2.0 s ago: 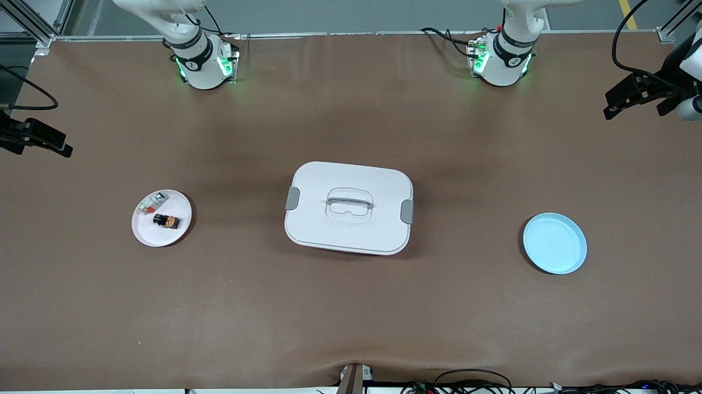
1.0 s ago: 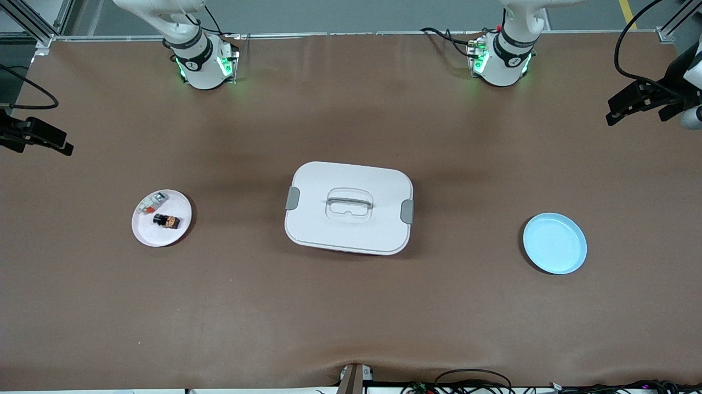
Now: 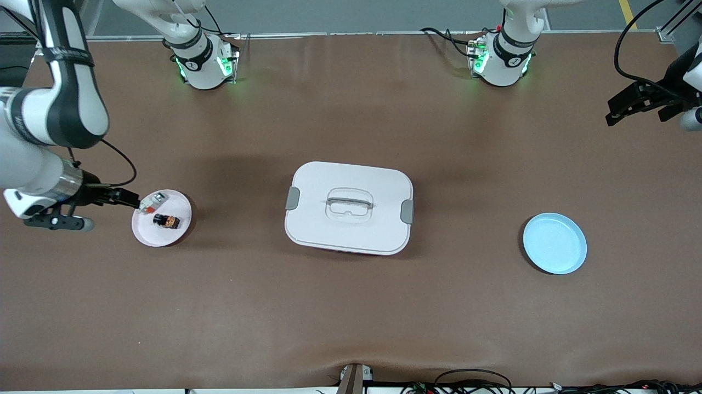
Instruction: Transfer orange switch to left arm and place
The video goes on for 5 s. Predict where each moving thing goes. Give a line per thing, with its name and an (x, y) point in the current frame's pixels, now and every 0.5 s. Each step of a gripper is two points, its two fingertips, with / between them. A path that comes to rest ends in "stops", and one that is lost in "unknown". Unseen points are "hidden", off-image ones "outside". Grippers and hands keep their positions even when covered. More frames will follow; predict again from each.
orange and black switch: (167, 221) (167, 221) (167, 221) (167, 221) (166, 221) (163, 216) (160, 212) (179, 201) (240, 179) (301, 158) (361, 148)
robot's left gripper: (610, 122)/(658, 118) (608, 117)/(656, 113) (609, 117)/(656, 113) (608, 118)/(656, 114) (609, 119)/(656, 115) (608, 120)/(656, 117) (607, 120)/(655, 117) (606, 121)/(654, 117) (606, 121)/(654, 117) (587, 122)/(631, 122) (519, 119)/(559, 131)
robot's right gripper: (103, 202)/(136, 205) (134, 212)/(163, 215) (144, 220)/(172, 223) (149, 220)/(176, 223) (151, 220)/(177, 223) (154, 220)/(174, 222) (154, 218)/(174, 221) (144, 192)/(167, 196) (211, 162)/(234, 174) (299, 139)/(316, 158) (364, 137)/(374, 162)

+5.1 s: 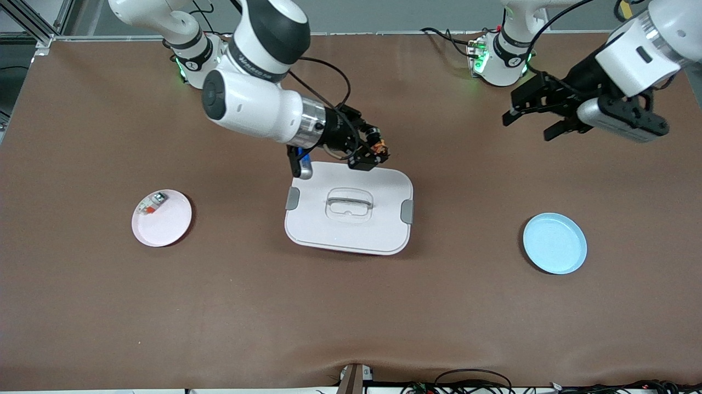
orange and black switch: (376, 147) (399, 145) (399, 148) (400, 147) (400, 147) (400, 147) (401, 152) (418, 165) (473, 193) (525, 210) (561, 218)
robot's left gripper: (505, 122)/(543, 136) (446, 139)/(478, 155) (417, 138)/(446, 152) (393, 139)/(421, 153) (388, 142)/(413, 154) (388, 145)/(401, 152) (388, 149)/(400, 153) (406, 161)/(418, 165) (463, 190)/(476, 193) (518, 205)/(532, 210) (553, 211)/(566, 219)
robot's right gripper: (377, 133)/(385, 158) (400, 129)/(406, 155) (400, 131)/(406, 157) (400, 132)/(406, 158) (400, 133)/(406, 159) (400, 134)/(406, 160) (400, 136)/(406, 162) (396, 132)/(404, 167) (388, 131)/(397, 166) (332, 131)/(351, 161) (273, 146)/(297, 165)

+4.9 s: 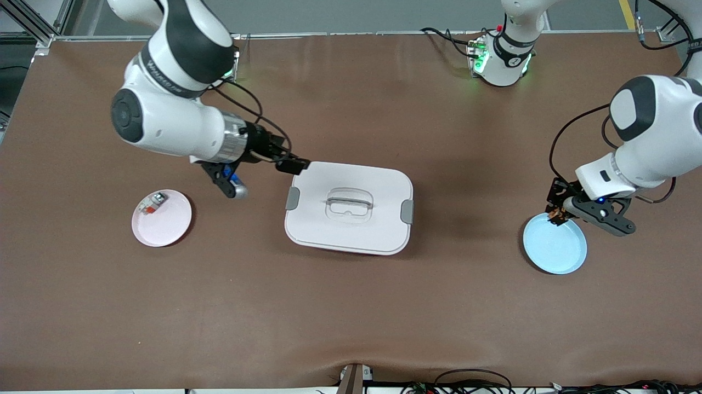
orange and black switch: (558, 217) (568, 227) (566, 238) (556, 243) stops
robot's left gripper: (549, 210)/(562, 217) (569, 221)/(578, 231) (563, 236)/(568, 247) (555, 241)/(558, 252) (553, 238)/(555, 252) (560, 235)/(574, 264) (587, 227)/(621, 250) (611, 226)/(655, 226) (618, 209)/(663, 205) (596, 157)/(644, 154) (592, 133)/(639, 131)
robot's right gripper: (284, 142)/(307, 164) (220, 164)/(246, 174) (177, 179)/(206, 182) (146, 186)/(178, 187) (133, 187)/(168, 188) (108, 181)/(146, 182) (82, 165)/(122, 167) (73, 157)/(115, 159) (68, 155)/(110, 158) (58, 151)/(102, 153) (57, 153)/(100, 157)

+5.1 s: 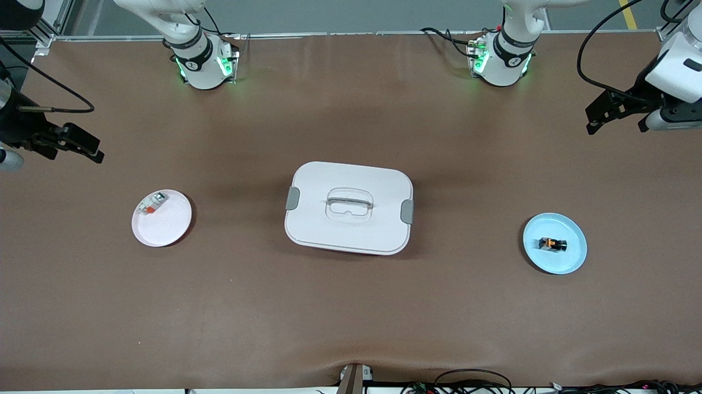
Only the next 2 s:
robot's left gripper: (591, 131)/(638, 129) (592, 126)/(639, 124) (600, 128)/(647, 126) (611, 128)/(659, 128) (615, 131)/(664, 130)
robot's right gripper: (57, 156)/(100, 159) (64, 167)/(105, 171) (69, 165)/(109, 170) (70, 162)/(111, 167) (72, 160)/(112, 166)

